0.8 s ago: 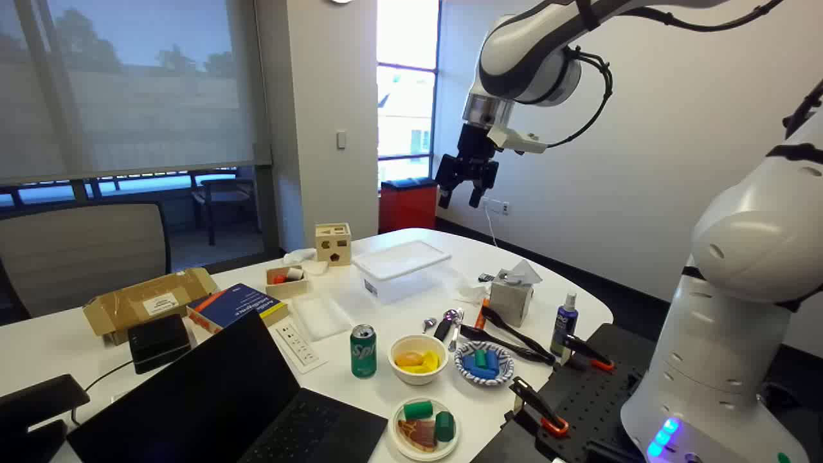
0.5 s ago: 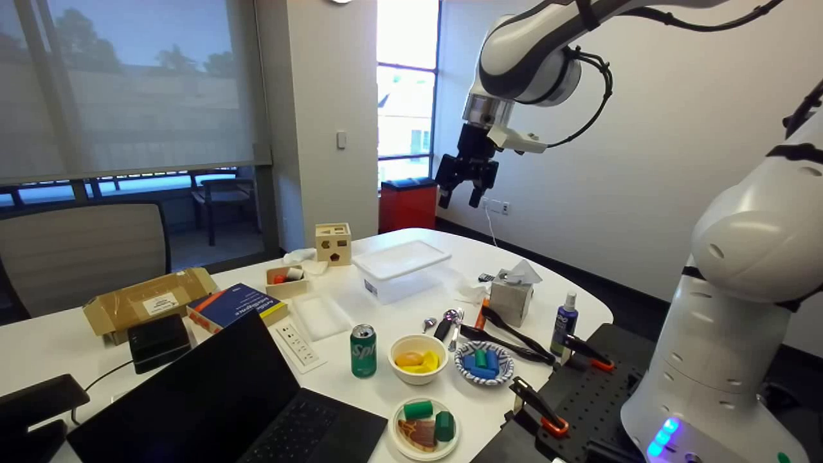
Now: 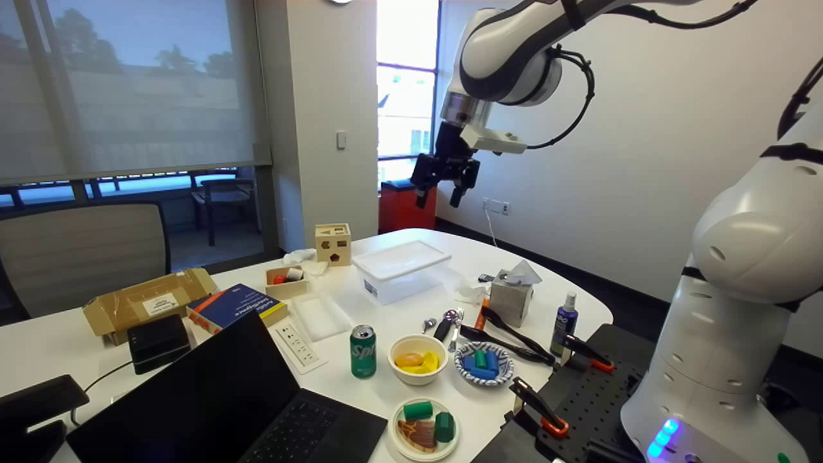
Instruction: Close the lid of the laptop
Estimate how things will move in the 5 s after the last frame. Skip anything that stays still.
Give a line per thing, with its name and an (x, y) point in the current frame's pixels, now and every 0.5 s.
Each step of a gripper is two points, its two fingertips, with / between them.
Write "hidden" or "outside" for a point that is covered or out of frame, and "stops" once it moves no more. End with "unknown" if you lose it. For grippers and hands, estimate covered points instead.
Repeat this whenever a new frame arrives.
laptop lid: (199, 409) (199, 409) (199, 409) (199, 409) (199, 409) (200, 409) (200, 408) (202, 408) (210, 408) (222, 411) (233, 417)
gripper: (451, 206)/(420, 207) (367, 223)/(327, 228) (300, 264)/(255, 277) (245, 306)/(195, 322) (225, 309)/(177, 325) (231, 318)/(185, 336) (247, 326)/(203, 348) (254, 317)/(212, 341) (269, 318)/(227, 344) (289, 323)/(249, 351) (309, 328)/(273, 361)

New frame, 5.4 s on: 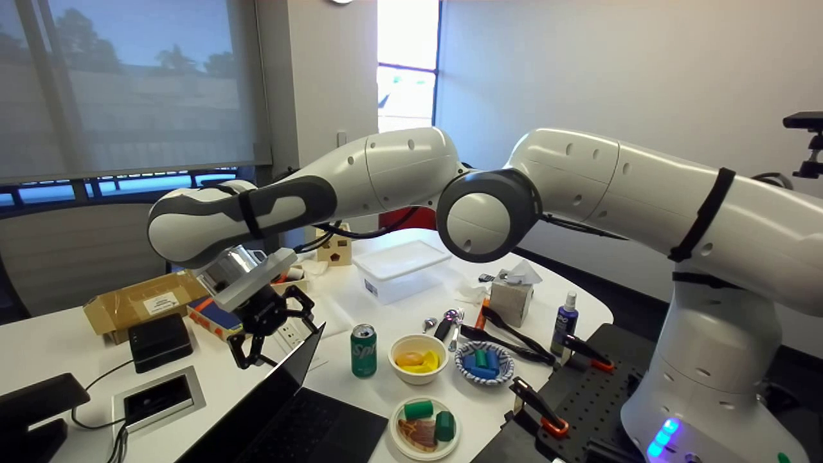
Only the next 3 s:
laptop lid: (242, 422) (256, 431) (272, 440) (289, 449) (301, 455) stops
gripper: (313, 336)/(278, 371) (329, 351)/(298, 390) (343, 368)/(315, 410) (362, 401)/(334, 446) (360, 431)/outside (316, 386)/(276, 418) (287, 314)/(241, 335)

